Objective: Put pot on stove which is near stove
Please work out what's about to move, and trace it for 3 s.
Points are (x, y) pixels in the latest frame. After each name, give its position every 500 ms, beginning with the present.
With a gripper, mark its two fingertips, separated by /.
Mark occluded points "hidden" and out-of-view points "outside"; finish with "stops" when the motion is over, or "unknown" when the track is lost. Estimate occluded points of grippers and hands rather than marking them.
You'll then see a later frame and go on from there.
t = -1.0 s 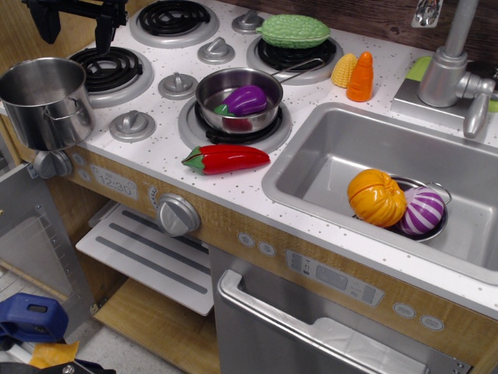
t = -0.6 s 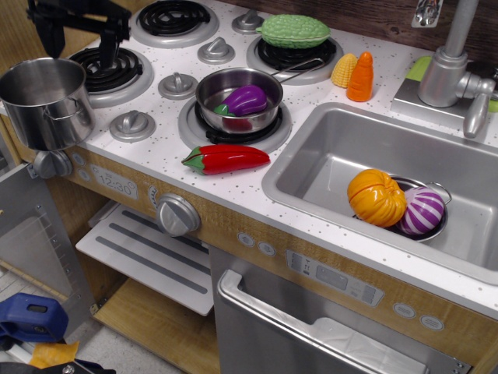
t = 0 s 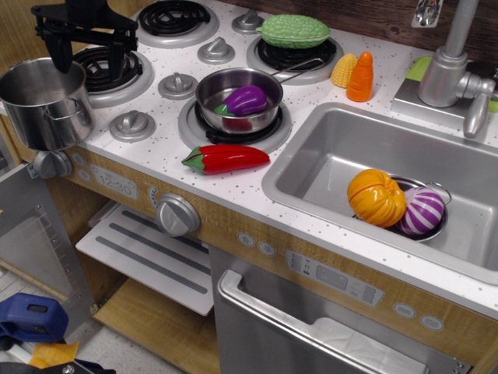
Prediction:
stainless steel pot: (47, 104) (47, 104) (47, 104) (45, 94) (41, 79) (62, 63) (83, 48)
black robot gripper: (64, 72)/(115, 79) (68, 95)/(114, 100) (76, 102)/(104, 106) (79, 98)/(96, 102) (79, 87)/(89, 92) (97, 74)/(105, 78) (115, 61)/(121, 63)

